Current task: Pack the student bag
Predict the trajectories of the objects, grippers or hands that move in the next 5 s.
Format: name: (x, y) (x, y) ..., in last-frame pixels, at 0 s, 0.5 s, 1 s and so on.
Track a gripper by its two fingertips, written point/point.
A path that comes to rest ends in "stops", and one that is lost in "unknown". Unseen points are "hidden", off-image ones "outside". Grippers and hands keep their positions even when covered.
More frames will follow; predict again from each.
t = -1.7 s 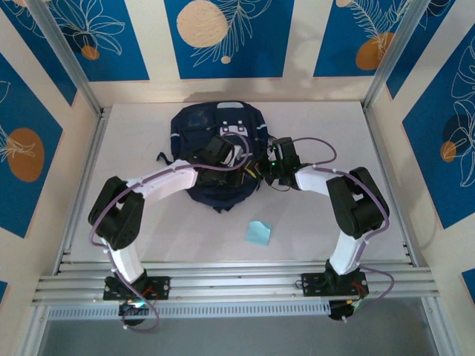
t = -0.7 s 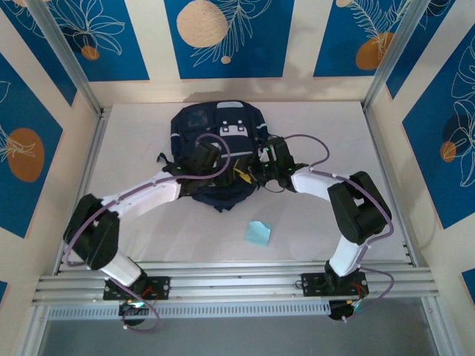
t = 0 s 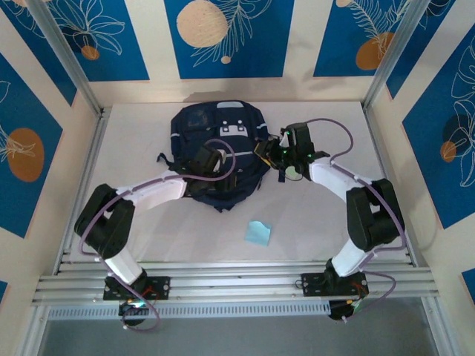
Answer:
left gripper: (235, 180)/(234, 185) (238, 175)/(237, 180) (242, 171)/(240, 175) (242, 167)/(240, 171) (230, 170)/(229, 173) (219, 172)/(217, 176) (216, 176)/(214, 179) (226, 182)/(224, 185) (217, 182)/(215, 185) stops
right gripper: (255, 152)/(258, 155) (253, 152)/(256, 155) (252, 153)/(255, 155) (250, 153)/(253, 155) (249, 154)/(252, 156) (248, 155)/(251, 157) (249, 149)/(252, 152) (255, 136)/(258, 138) (255, 140)/(258, 142) (265, 135)/(276, 143) (262, 152)/(276, 163)

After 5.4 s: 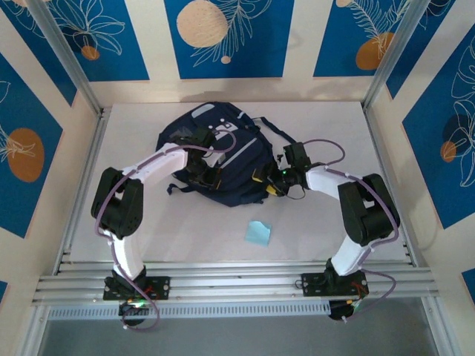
blue sticky note pad: (258, 233) (258, 233) (258, 233) (258, 233) (258, 233) (257, 234) (253, 233) (259, 229) (272, 211) (292, 193) (292, 182)
left gripper: (219, 183)/(217, 186) (209, 183)/(207, 186) (202, 181)/(199, 184) (207, 173)/(199, 184) (214, 159)/(202, 180) (215, 169)/(204, 183) (212, 171)/(205, 183) (214, 174)/(209, 183) (230, 172)/(225, 181) (230, 168)/(226, 174) (232, 158)/(229, 162)
right gripper: (253, 177)/(268, 191) (254, 181)/(261, 187) (253, 182)/(256, 186) (249, 193)/(266, 200) (251, 227)/(281, 230) (241, 236)/(277, 238) (236, 236)/(273, 236) (245, 233)/(272, 234) (260, 210)/(282, 216) (281, 189)/(298, 198) (281, 180)/(297, 189)

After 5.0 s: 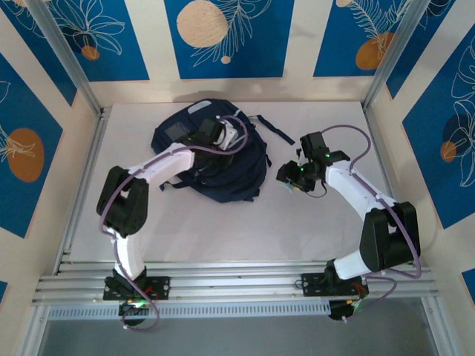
blue sticky note pad: (292, 182) (253, 161) (241, 156) (232, 154) (231, 156) stops
green sticky note pad: hidden (295, 169) (295, 169) (295, 169) (295, 169) (295, 169) (296, 170) (292, 170) (267, 167) (247, 164) (232, 163)
left gripper: (232, 158)/(229, 162) (228, 149)/(227, 152) (226, 147)/(225, 150) (225, 147)/(224, 150) (224, 148)/(223, 151) stops
right gripper: (281, 180)/(297, 189) (243, 157)/(260, 166) (233, 154)/(252, 164) (235, 158)/(245, 163) (248, 160)/(266, 169) (273, 164)/(297, 176) (281, 166)/(300, 176) (282, 167)/(297, 175) (259, 164)/(271, 170) (246, 165)/(254, 170) (235, 165)/(240, 169)

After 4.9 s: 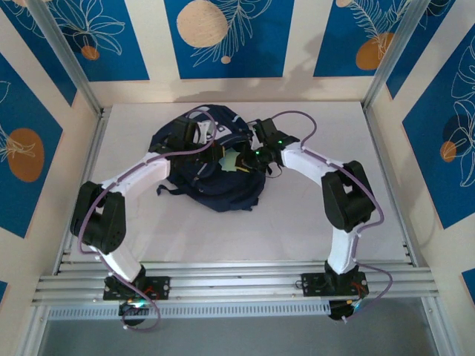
left gripper: (224, 151)/(223, 154) (229, 150)/(220, 159) (203, 160)/(195, 172) (201, 168)/(197, 176) (201, 171)/(199, 177) (203, 173)/(200, 177) (205, 172)/(203, 177) (211, 167)/(209, 170) (212, 166)/(211, 169) (214, 163)/(206, 174) (229, 173)/(218, 188)
right gripper: (236, 165)/(240, 169) (232, 165)/(237, 168) (238, 187)/(248, 191) (219, 193)/(231, 196) (212, 194)/(223, 197) (212, 191)/(220, 195) (218, 190)/(222, 193) (235, 185)/(237, 188) (248, 185)/(251, 187) stops

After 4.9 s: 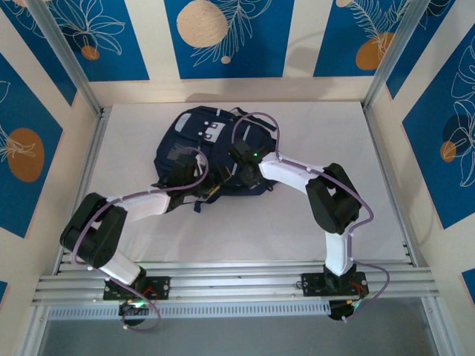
navy backpack: (216, 151) (217, 151) (221, 154) (225, 158) (228, 160) (230, 154) (235, 150) stops
left gripper: (228, 172)/(215, 190) (232, 177)/(230, 180) (210, 170)/(208, 173) (188, 163)/(186, 167) (180, 150)/(178, 154) (194, 159)/(192, 163) (207, 166)/(204, 171) (211, 168)/(209, 171) (213, 168)/(212, 171) (206, 173)/(203, 179) (168, 159)/(183, 163)
right gripper: (247, 185)/(250, 187) (245, 188)/(248, 190) (245, 192)/(248, 194) (245, 196)/(248, 198) (238, 201)/(241, 203) (230, 198)/(233, 199) (223, 196)/(226, 198) (245, 191)/(248, 193) (259, 175)/(262, 177) (271, 156)/(274, 161) (289, 169)/(294, 175)

